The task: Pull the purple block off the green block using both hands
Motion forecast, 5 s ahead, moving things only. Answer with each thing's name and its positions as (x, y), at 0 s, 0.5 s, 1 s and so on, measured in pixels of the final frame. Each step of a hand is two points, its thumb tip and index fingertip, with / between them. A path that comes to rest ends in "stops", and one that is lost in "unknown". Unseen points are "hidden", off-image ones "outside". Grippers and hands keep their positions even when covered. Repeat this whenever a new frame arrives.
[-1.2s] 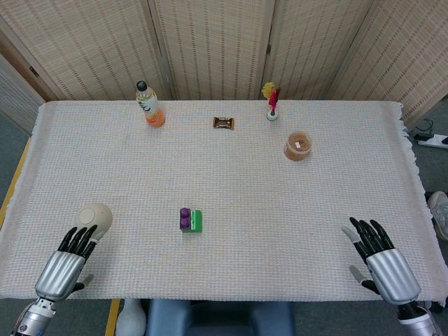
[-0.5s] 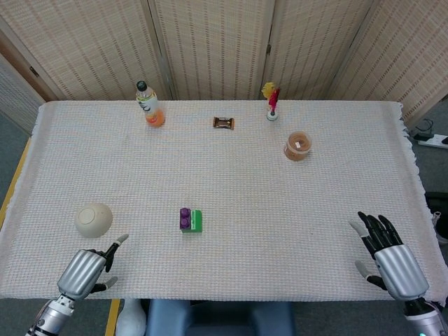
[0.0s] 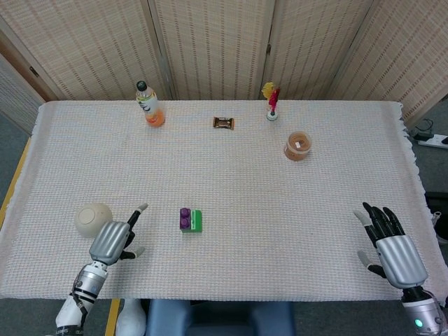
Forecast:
purple block: (185, 218) (185, 218) (185, 218) (185, 218) (186, 220) (183, 222) (182, 221) (188, 218) (190, 216) (193, 215) (196, 216)
green block: (192, 221) (192, 221) (192, 221) (192, 221) (193, 223) (191, 224) (192, 222) (198, 219) (201, 216) (204, 216) (207, 217)
left hand: (143, 249)/(146, 204) (167, 242)/(167, 200) (181, 237)/(181, 199) (185, 236)/(187, 205) (189, 235)/(189, 209) (188, 236)/(188, 210) (187, 234)/(188, 209) (193, 232)/(193, 205) (196, 230)/(196, 202) (198, 229)/(199, 202) (201, 230)/(202, 203)
right hand: (359, 252)/(354, 211) (362, 246)/(359, 205) (368, 244)/(367, 202) (368, 244)/(366, 201) (368, 242)/(367, 200) (360, 241)/(358, 200) (327, 240)/(321, 201) (275, 242)/(268, 204) (245, 239)/(240, 200) (232, 234)/(230, 195) (222, 234)/(221, 196)

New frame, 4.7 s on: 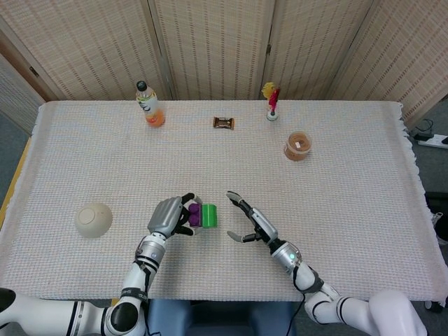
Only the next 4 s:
purple block: (195, 215) (197, 217) (203, 219) (208, 217) (202, 211) (184, 206) (176, 211) (178, 216) (186, 224)
green block: (206, 216) (208, 218) (212, 220) (212, 221) (218, 219) (231, 208) (255, 200) (264, 204) (261, 204)
left hand: (200, 229)/(202, 202) (203, 231)/(203, 204) (208, 233)/(209, 207) (211, 232)/(212, 205) (207, 226)/(207, 198) (190, 220)/(190, 193) (180, 225)/(180, 200) (179, 228)/(179, 199) (178, 230)/(178, 188)
right hand: (227, 232)/(227, 194) (218, 234)/(217, 197) (217, 234)/(215, 207) (216, 234)/(210, 204) (222, 234)/(217, 206) (237, 220)/(230, 194) (262, 214)/(251, 187) (269, 218)/(260, 191) (267, 218)/(258, 191)

